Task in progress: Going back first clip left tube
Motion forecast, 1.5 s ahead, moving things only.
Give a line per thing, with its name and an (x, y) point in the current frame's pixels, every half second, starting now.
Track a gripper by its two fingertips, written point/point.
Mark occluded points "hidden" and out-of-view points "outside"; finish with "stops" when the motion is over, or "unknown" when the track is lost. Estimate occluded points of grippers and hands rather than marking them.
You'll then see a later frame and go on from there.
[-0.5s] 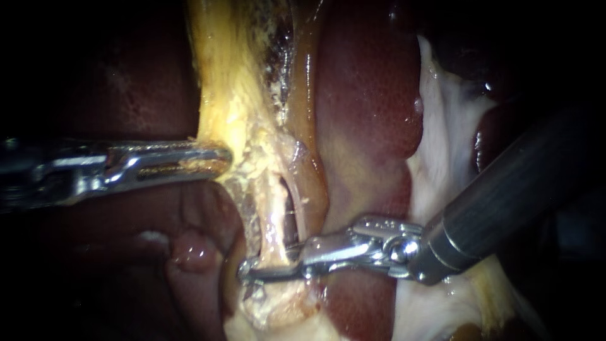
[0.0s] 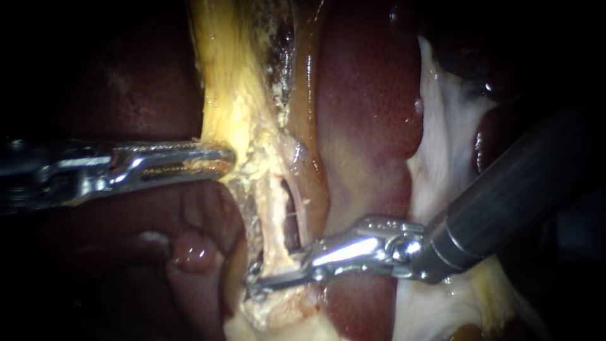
yellow gallbladder with ducts: (244, 117) (244, 116) (244, 116) (257, 116)
left gripper: (235, 154)/(231, 168) (235, 154)/(231, 168) (235, 154)/(231, 168) (254, 154)/(249, 167)
right gripper: (249, 275)/(249, 287) (284, 229)/(282, 275) (319, 203)/(325, 260) (349, 163)/(358, 229)

